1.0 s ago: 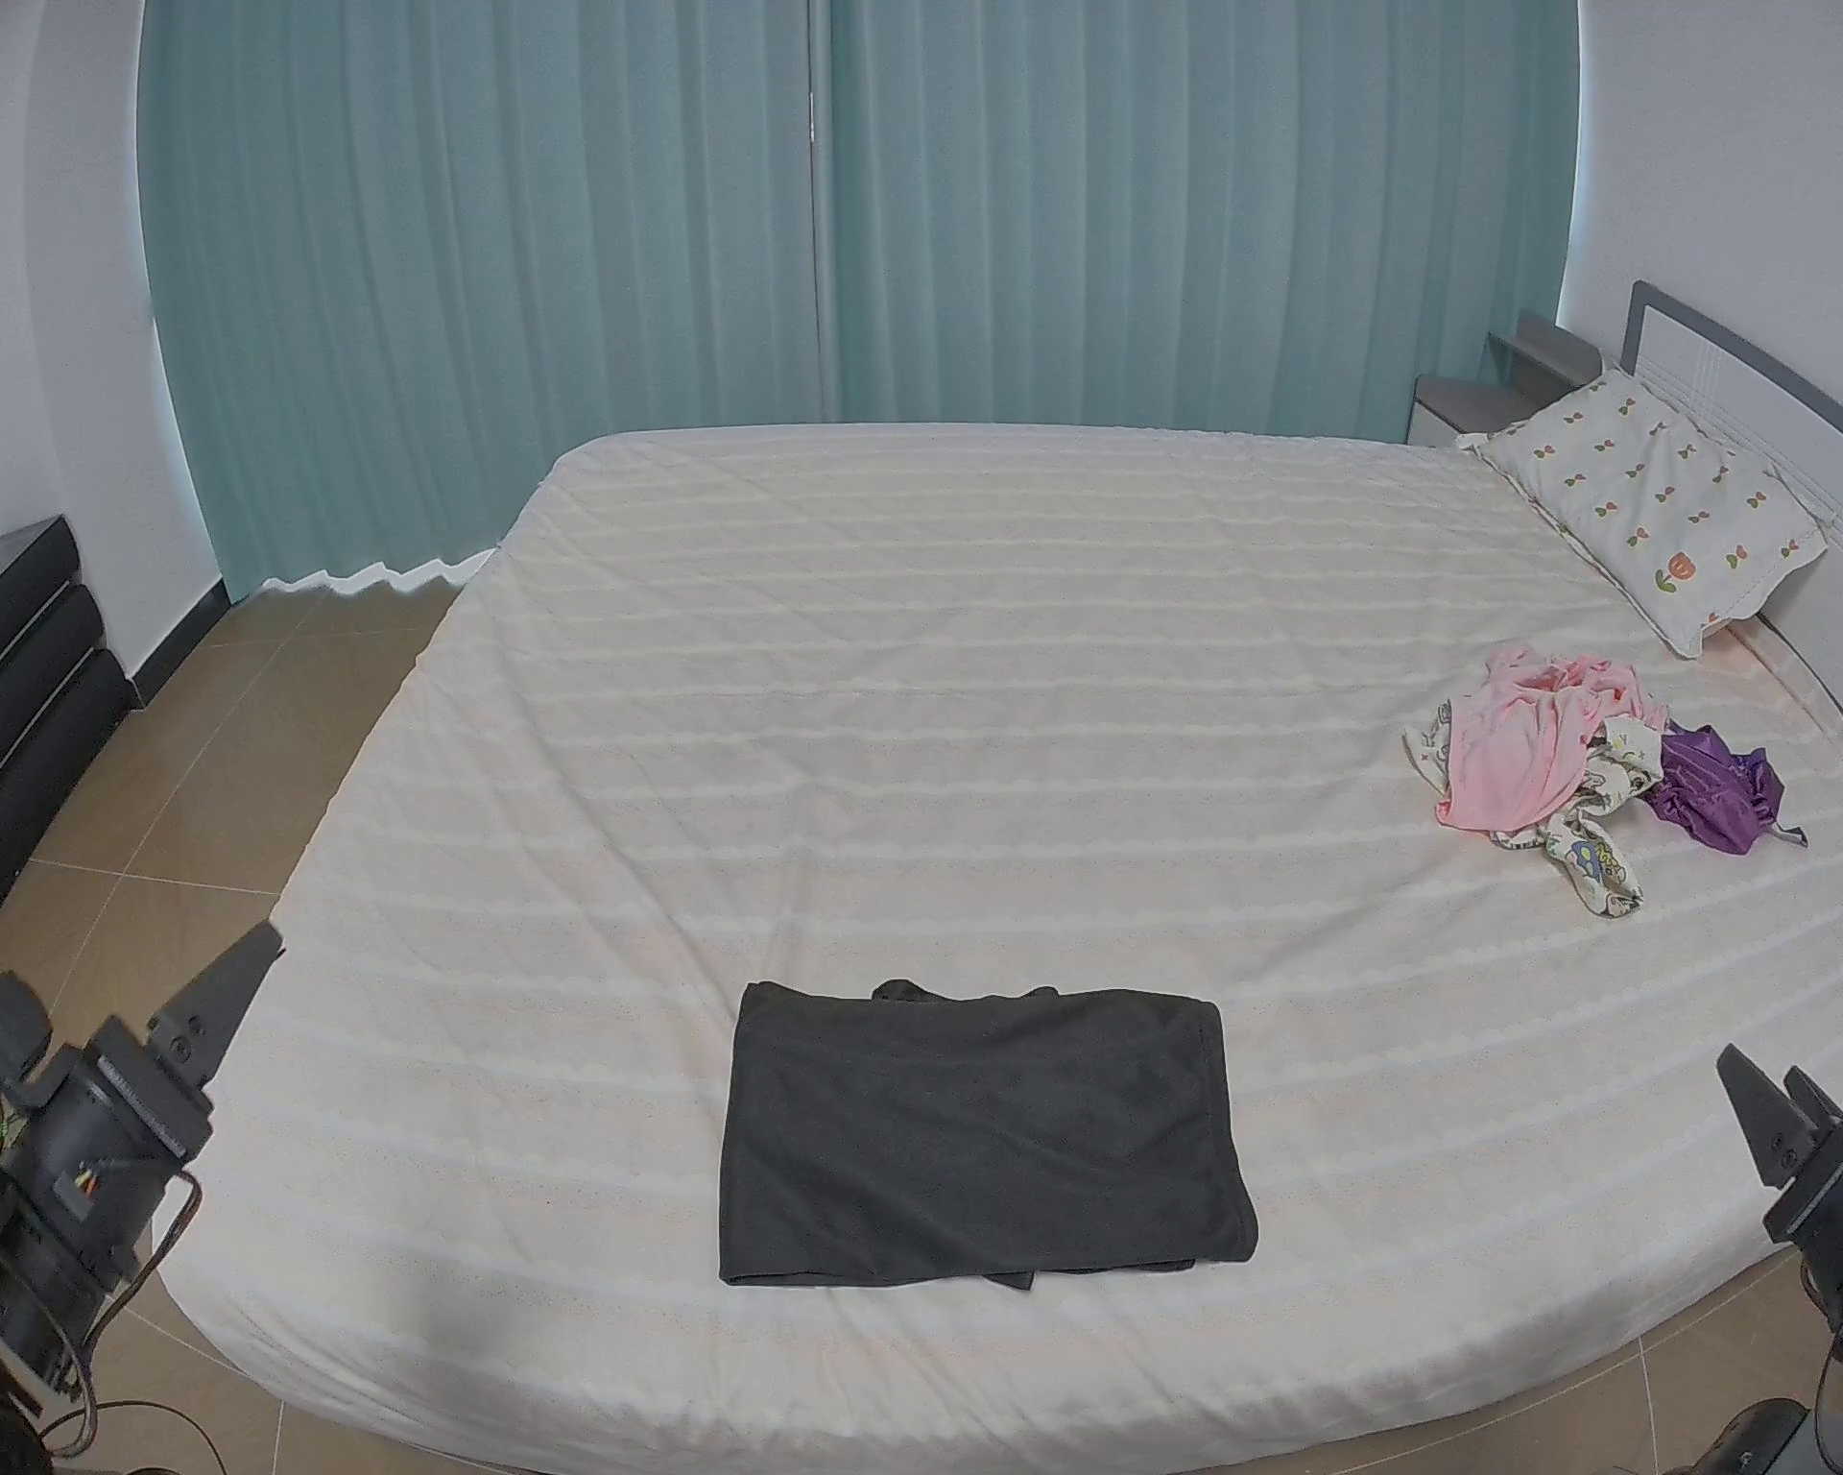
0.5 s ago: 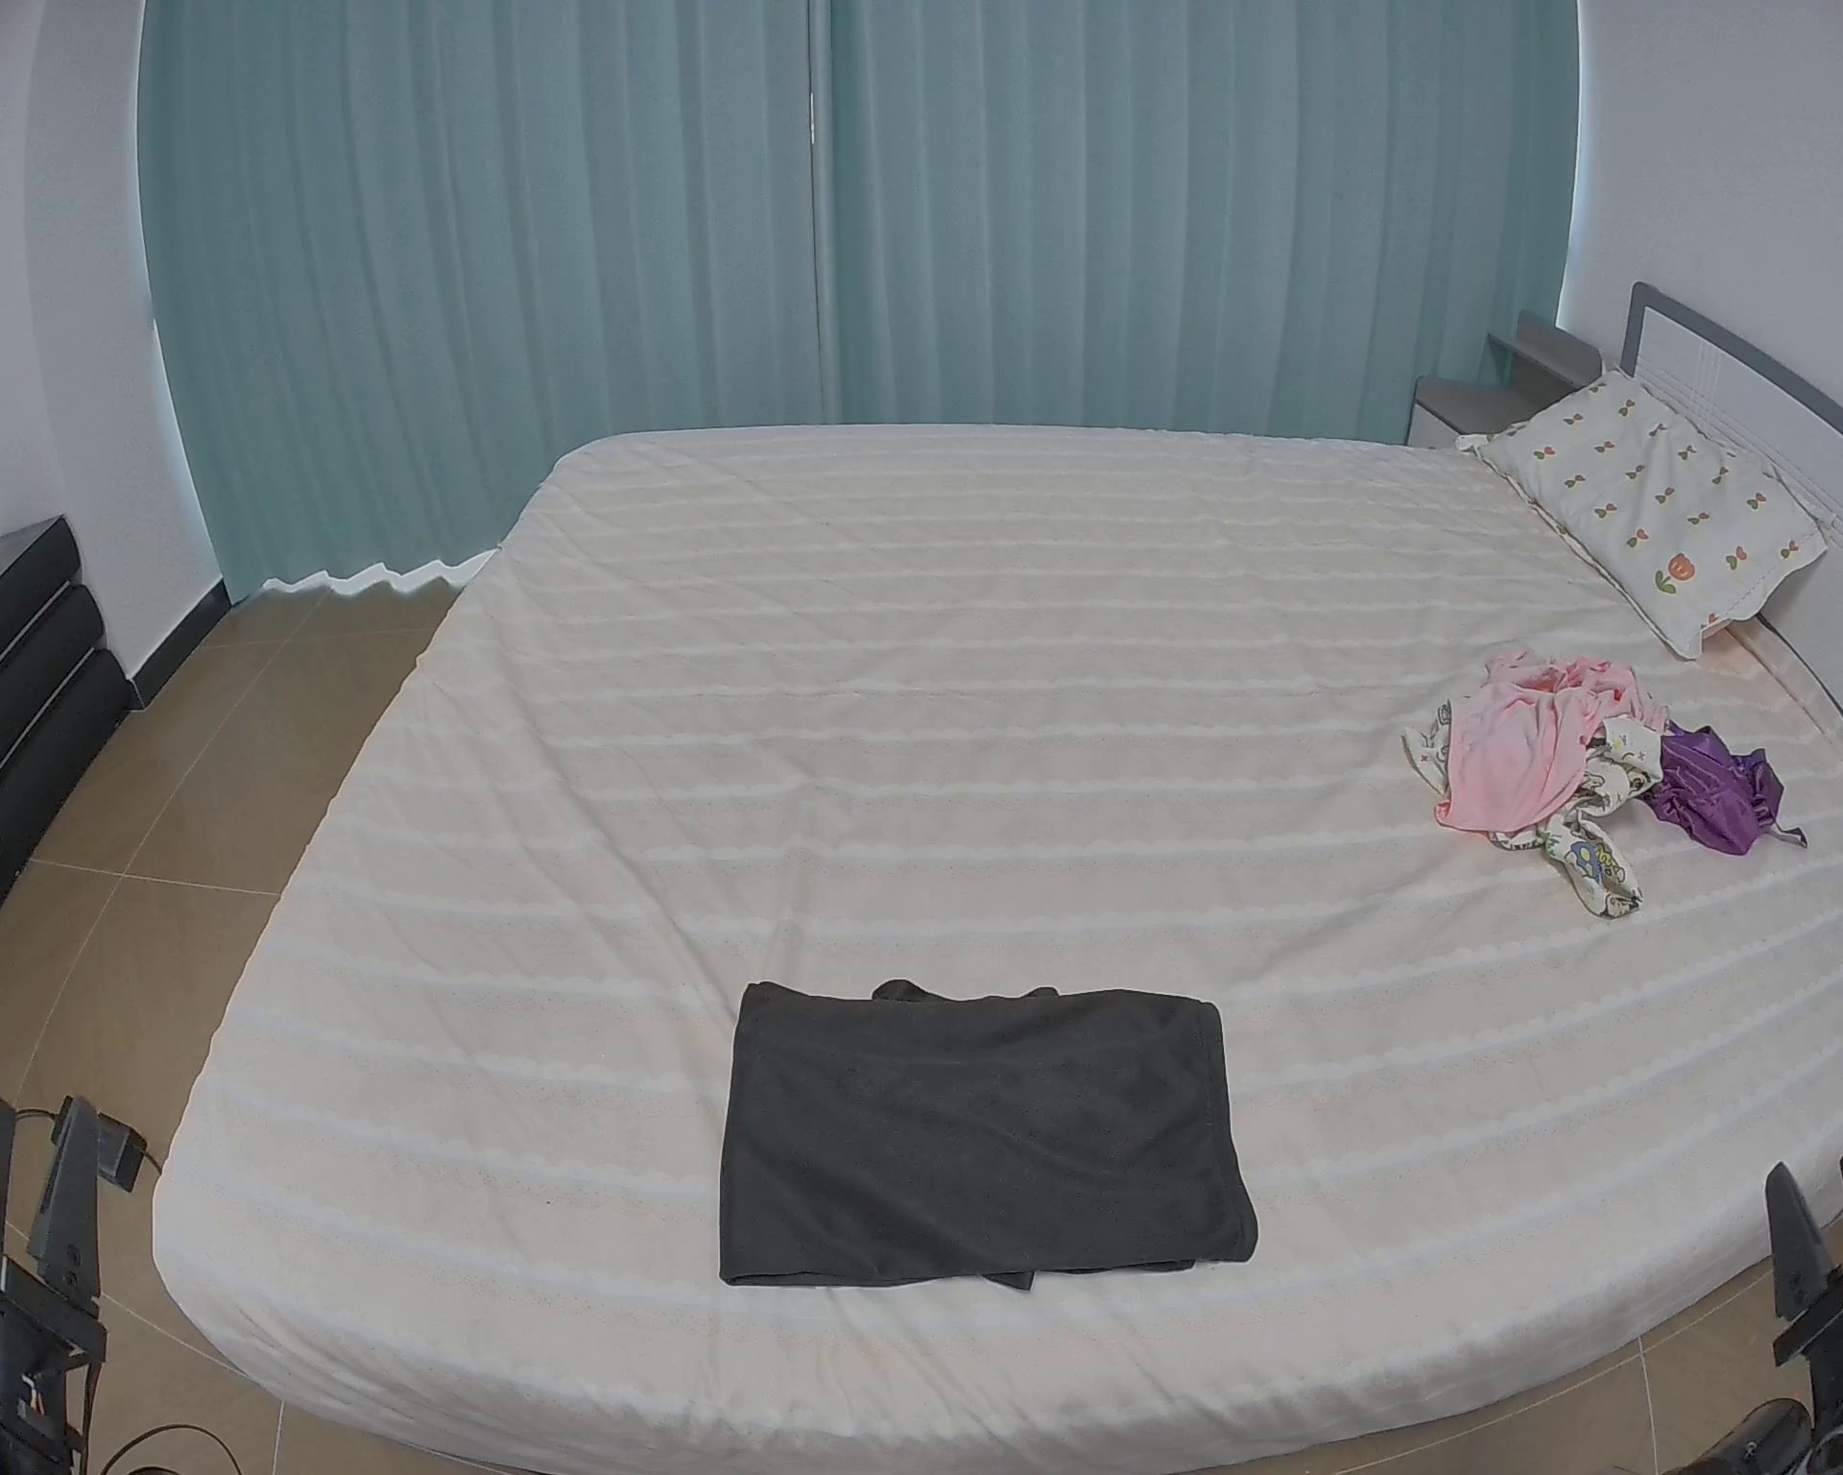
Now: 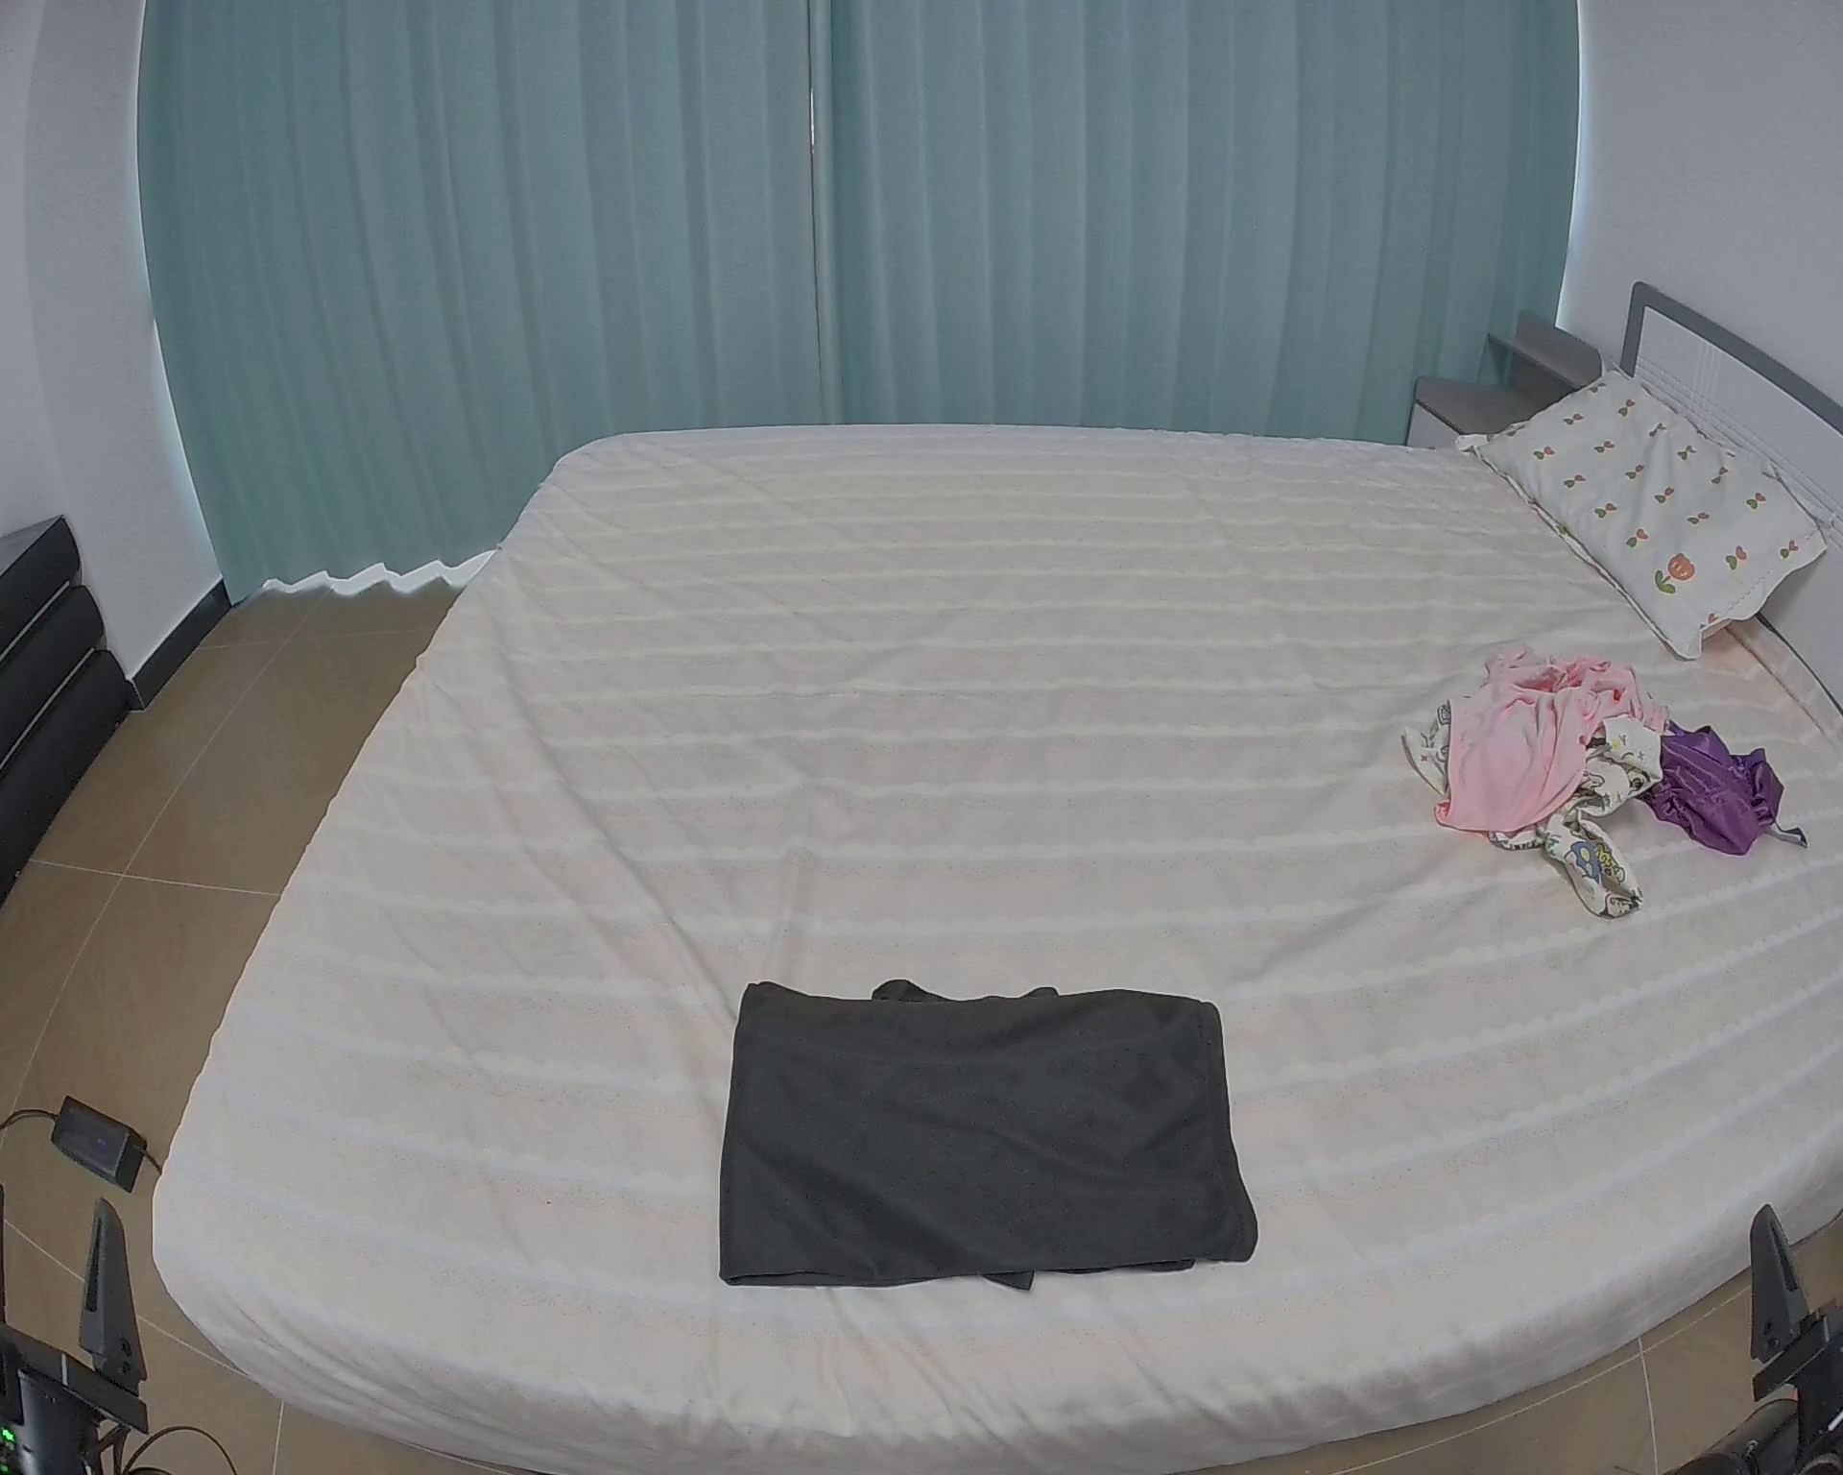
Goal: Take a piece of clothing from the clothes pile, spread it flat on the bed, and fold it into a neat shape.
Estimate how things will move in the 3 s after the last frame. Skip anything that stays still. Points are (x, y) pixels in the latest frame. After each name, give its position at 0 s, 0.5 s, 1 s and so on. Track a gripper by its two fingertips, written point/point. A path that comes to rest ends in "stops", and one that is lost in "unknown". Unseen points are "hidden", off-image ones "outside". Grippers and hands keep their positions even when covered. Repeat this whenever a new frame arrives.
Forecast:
robot's left gripper: outside/(106, 1205) (60, 1207)/(178, 1265) (146, 1242)/(277, 1373) (106, 1223)/(229, 1313) stops
robot's right gripper: (1769, 1204)/outside (1757, 1219)/outside (1718, 1259)/(1823, 1173) stops

